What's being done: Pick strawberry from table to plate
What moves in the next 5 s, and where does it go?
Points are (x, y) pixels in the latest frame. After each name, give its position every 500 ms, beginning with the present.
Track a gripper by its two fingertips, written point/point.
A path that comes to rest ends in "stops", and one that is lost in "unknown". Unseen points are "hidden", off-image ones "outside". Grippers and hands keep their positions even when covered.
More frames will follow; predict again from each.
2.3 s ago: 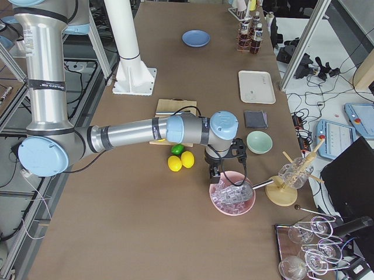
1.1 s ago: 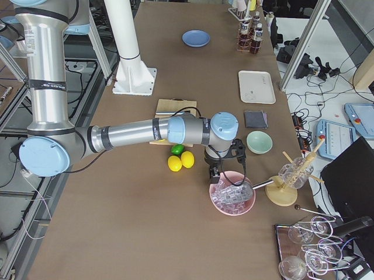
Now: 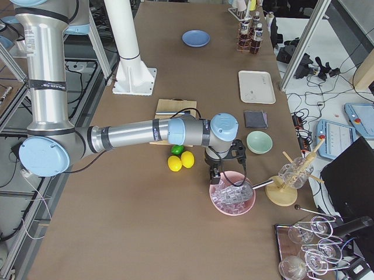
robot's left gripper: outside outside outside outside outside outside outside/(209, 0) (210, 3)/(208, 7) (209, 11)/(207, 15) (207, 18)/(205, 22) (203, 28)/(202, 32)

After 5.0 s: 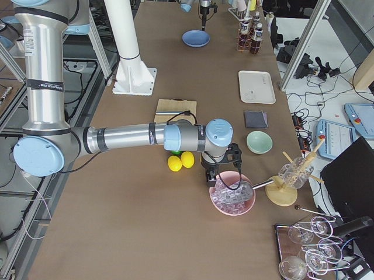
blue plate: (196, 38) (196, 38) (196, 38) (198, 43) (201, 48) (203, 54) (202, 62) (201, 71) (200, 79) stops
robot's left gripper: (203, 28)/(202, 32) (202, 32)/(201, 35) (200, 35)/(199, 37) (197, 36)/(197, 36) (199, 35)/(199, 35) (201, 50)/(201, 50) (198, 67)/(198, 67) (197, 71)/(197, 71) (197, 71)/(197, 71) (199, 66)/(201, 68) (204, 57)/(205, 61)
robot's right gripper: (205, 163)/(208, 183) (205, 164)/(208, 183) (205, 163)/(208, 183) (205, 162)/(209, 182) (206, 161)/(210, 180) (206, 161)/(211, 180) (206, 161)/(211, 180) (206, 161)/(211, 180) (208, 160)/(213, 179) (214, 145)/(218, 163) (214, 123)/(216, 138)

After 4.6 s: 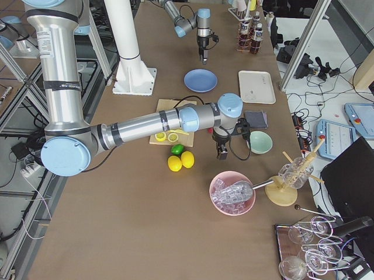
red strawberry: (210, 130) (210, 130) (210, 130) (210, 130) (210, 130) (207, 115) (204, 99) (201, 86) (200, 84) (198, 82) (198, 80)
robot's left gripper: (201, 63)/(203, 66) (205, 55)/(206, 59) (211, 45)/(213, 49) (210, 41)/(212, 45) (210, 41)/(212, 45) (211, 40)/(212, 44) (214, 33)/(214, 37) (216, 24)/(216, 29) stops
robot's right gripper: (215, 139)/(219, 157) (212, 120)/(213, 135) (208, 120)/(209, 132) (208, 124)/(210, 135) (209, 128)/(209, 132) (214, 120)/(215, 124) (209, 101)/(209, 105) (197, 81)/(198, 85) (195, 79)/(195, 82) (196, 80)/(196, 83) (198, 76)/(198, 84)

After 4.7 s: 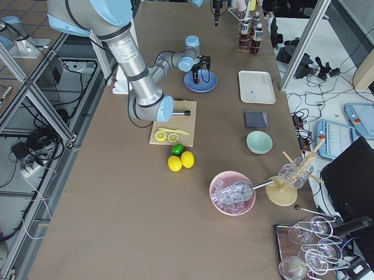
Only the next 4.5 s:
robot's left gripper: (216, 23)/(215, 28) (217, 22)/(216, 26) (219, 4)/(217, 9) outside outside outside outside stops
robot's right gripper: (196, 79)/(196, 84) (202, 76)/(202, 87) (215, 103)/(217, 116) (220, 145)/(226, 161) (218, 176)/(225, 196) (218, 176)/(225, 196) (219, 174)/(227, 195) stops

